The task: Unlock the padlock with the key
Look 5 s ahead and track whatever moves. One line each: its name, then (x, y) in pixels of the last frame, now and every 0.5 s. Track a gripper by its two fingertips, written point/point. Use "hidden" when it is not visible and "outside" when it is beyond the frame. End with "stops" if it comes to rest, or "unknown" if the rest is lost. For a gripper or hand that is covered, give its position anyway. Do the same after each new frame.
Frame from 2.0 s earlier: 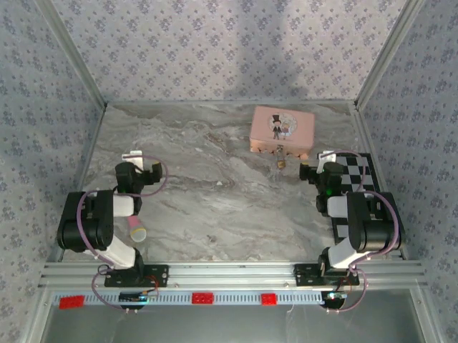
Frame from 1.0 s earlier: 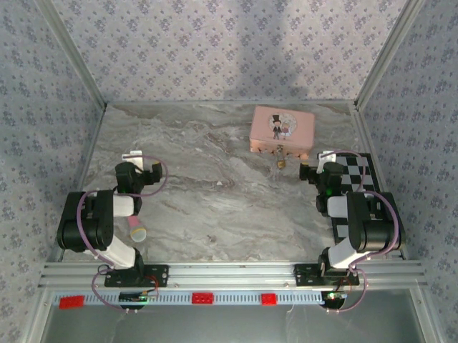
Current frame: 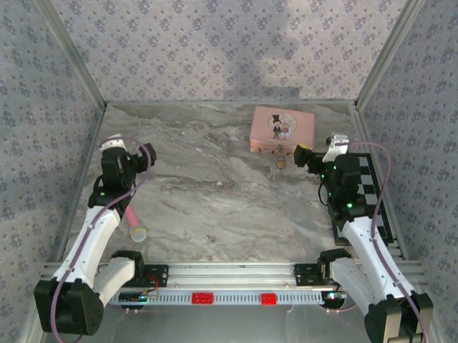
robot's left gripper: (121, 157)/(145, 147) (138, 199)/(158, 186) (152, 198)/(174, 193) (148, 201)/(171, 197) (145, 202)/(169, 199) (142, 202)/(167, 199) (142, 202)/(167, 200) (142, 202)/(167, 199) (142, 202)/(167, 200) (143, 201)/(167, 199) (158, 201)/(181, 200)
robot's right gripper: (302, 144)/(328, 147) (274, 176)/(297, 177) (229, 217)/(253, 215) (207, 226)/(226, 226) (204, 238)/(215, 238) (206, 240)/(214, 240) (209, 237)/(216, 238) (207, 238)/(215, 239) (210, 238)/(213, 239) (213, 233)/(214, 233) (213, 216)/(213, 216)

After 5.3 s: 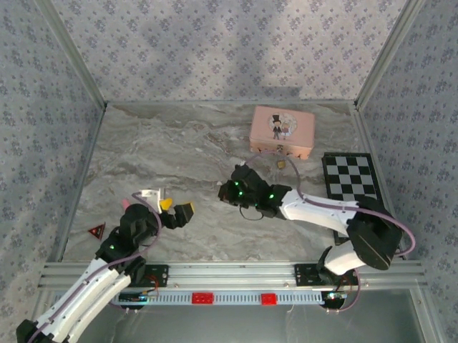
small metal key: hidden hidden (219, 184) (216, 188) (215, 190) (216, 189) (218, 188) (219, 190) (221, 195) stops
robot's left gripper: (173, 201)/(192, 203) (184, 192)/(202, 204) (215, 189)/(223, 205) (220, 192)/(223, 202) (218, 192)/(220, 196) (218, 193)/(218, 193) (214, 185)/(214, 186) (218, 192)/(218, 192) (220, 195)/(220, 195) (220, 196)/(220, 196) (219, 192)/(220, 197)
robot's right gripper: (220, 193)/(220, 193) (225, 178)/(225, 178) (221, 182)/(222, 182) (218, 186)/(218, 186) (218, 186)/(218, 186) (219, 186)/(220, 186) (225, 188)/(232, 191) (226, 188)/(230, 192) (223, 192)/(226, 195) (223, 195)/(224, 196) (224, 195)/(224, 195)

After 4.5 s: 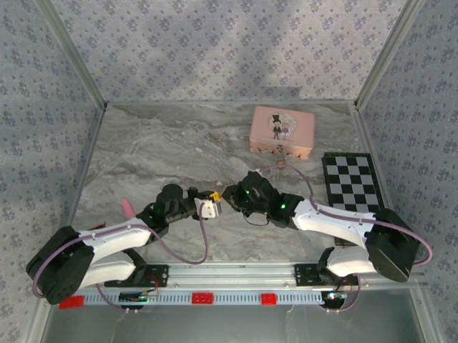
small metal key: (221, 197) (221, 193) (216, 180) (215, 175) (217, 178) (217, 178) (217, 178) (213, 176) (213, 179) (216, 181) (217, 181)
robot's left gripper: (220, 196)/(220, 196) (219, 192)/(220, 197) (211, 168)/(217, 176) (209, 168)/(214, 170) (211, 176)/(215, 176) (213, 175)/(215, 175) (215, 176)/(215, 176) (212, 175)/(213, 175) (210, 173)/(210, 174) (215, 176)/(215, 176) (215, 175)/(215, 175)
robot's right gripper: (223, 195)/(224, 196) (224, 195)/(224, 195) (239, 179)/(240, 180) (225, 178)/(225, 178) (220, 177)/(220, 177) (219, 178)/(219, 178) (219, 178)/(219, 178) (221, 178)/(224, 177) (221, 182)/(226, 179) (215, 186)/(218, 182) (216, 186)/(219, 181)

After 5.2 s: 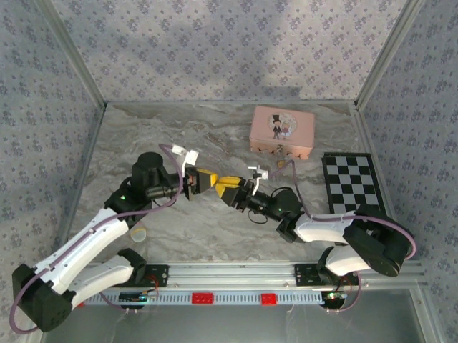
small metal key: (218, 181) (218, 180) (218, 179) (218, 179) (232, 176) (271, 181) (293, 188) (302, 193) (301, 192) (301, 192) (293, 194)
pink box with cartoon couple: (282, 132) (282, 132) (282, 132) (282, 132) (282, 132) (282, 132) (282, 132) (282, 132) (282, 132) (281, 133) (270, 136)
robot's left gripper: (216, 176)/(216, 176) (217, 176)/(217, 176) (217, 175)/(218, 175) (216, 174)/(217, 175) (192, 164)/(201, 167) (220, 166)/(231, 166) (266, 172)/(278, 173) (271, 165)/(282, 165) (278, 159)/(288, 158) (281, 158)/(283, 158) (270, 161)/(272, 160)
robot's right gripper: (217, 185)/(219, 180) (216, 183)/(217, 180) (217, 180)/(217, 179) (217, 180)/(217, 180) (235, 176)/(235, 176) (276, 185)/(277, 185) (302, 192)/(302, 192) (304, 197)/(304, 197) (303, 197)/(303, 197) (303, 197)/(303, 197) (298, 200)/(298, 200)

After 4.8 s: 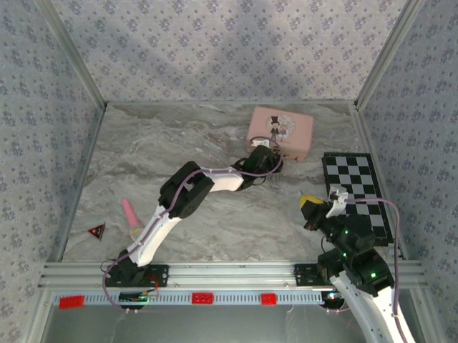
small metal key: (301, 192) (282, 198) (264, 203) (248, 207) (239, 205) (231, 202) (225, 200) stops
brass padlock: hidden hidden hidden (218, 183) (218, 187) (218, 190) stops
pink box with cartoon couple: (280, 134) (256, 140) (233, 147) (214, 153) (214, 156) (214, 158) stops
robot's left gripper: (278, 159)/(279, 159) (252, 163)/(253, 162) (221, 171)/(222, 171) (215, 181)/(216, 180) (214, 185)/(215, 184) (216, 187)/(217, 186) stops
robot's right gripper: (302, 198)/(303, 198) (292, 199)/(292, 199) (275, 203)/(275, 203) (248, 214)/(248, 214) (234, 210)/(234, 210) (230, 204)/(230, 204) (226, 200)/(226, 200) stops

